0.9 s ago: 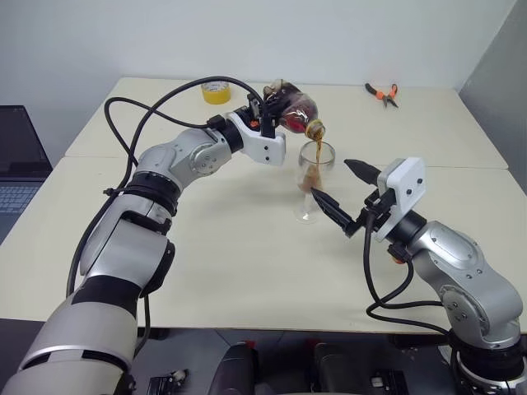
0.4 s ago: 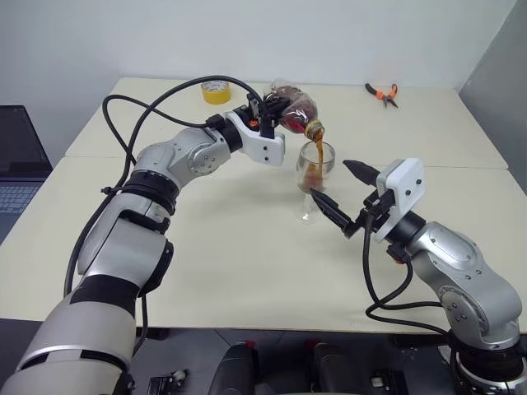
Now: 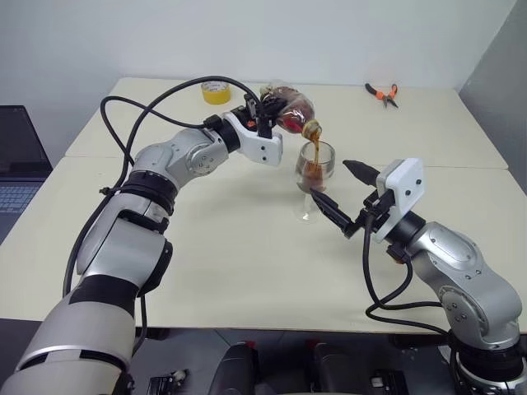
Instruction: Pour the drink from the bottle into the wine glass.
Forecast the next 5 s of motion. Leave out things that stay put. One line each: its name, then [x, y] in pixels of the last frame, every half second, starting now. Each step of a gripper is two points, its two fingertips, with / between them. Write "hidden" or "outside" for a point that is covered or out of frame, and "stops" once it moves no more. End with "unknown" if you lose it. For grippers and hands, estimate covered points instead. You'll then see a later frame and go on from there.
clear plastic cola bottle with red label: [290, 108] [290, 109] [291, 109] [293, 113] [272, 119] [244, 140] [217, 158] stops
left gripper: [287, 100]/[282, 118] [287, 100]/[282, 118] [287, 100]/[282, 118] [290, 105]/[286, 122] [264, 113]/[274, 124] [234, 134]/[254, 138] [203, 152]/[223, 152] [202, 154]/[225, 154] [197, 155]/[227, 156] [188, 163]/[225, 166] [180, 186]/[218, 191]
right gripper: [310, 188]/[342, 161] [310, 190]/[343, 162] [310, 191]/[342, 162] [310, 191]/[342, 163] [300, 201]/[331, 167] [292, 214]/[320, 177] [288, 220]/[315, 182] [288, 219]/[315, 182] [290, 219]/[316, 183] [300, 221]/[328, 189] [340, 211]/[374, 197]

